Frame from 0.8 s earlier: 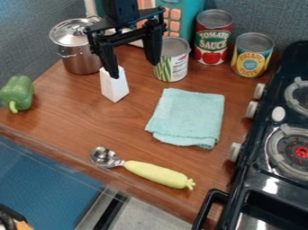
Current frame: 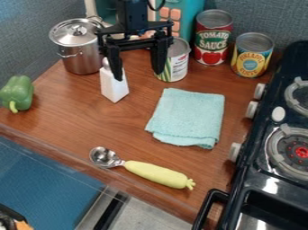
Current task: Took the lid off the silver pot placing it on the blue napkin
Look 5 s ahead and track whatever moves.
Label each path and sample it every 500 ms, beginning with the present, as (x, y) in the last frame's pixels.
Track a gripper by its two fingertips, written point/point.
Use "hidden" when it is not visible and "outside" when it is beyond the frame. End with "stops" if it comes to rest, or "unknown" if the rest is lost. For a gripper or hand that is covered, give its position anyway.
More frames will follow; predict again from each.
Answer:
black robot gripper: (119, 81)/(158, 74) (123, 65)/(161, 63) (128, 49)/(164, 52) (105, 32)/(140, 33) (83, 15)/(117, 13) (72, 12)/(105, 9) (68, 19)/(101, 17) (66, 26)/(98, 25) (66, 34)/(98, 33) (69, 34)/(90, 32) (76, 30)/(88, 28)

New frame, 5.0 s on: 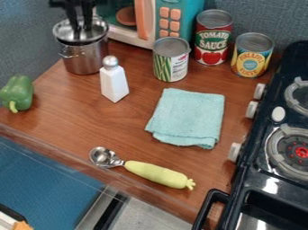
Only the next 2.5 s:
silver pot lid: (80, 30) (86, 25) (105, 23) (144, 35) (169, 76) (175, 98)
black robot gripper: (76, 30)/(88, 28) (83, 26)/(95, 24) (101, 24)/(113, 23) (137, 36)/(152, 36) (162, 76)/(177, 78) (168, 98)/(182, 100)

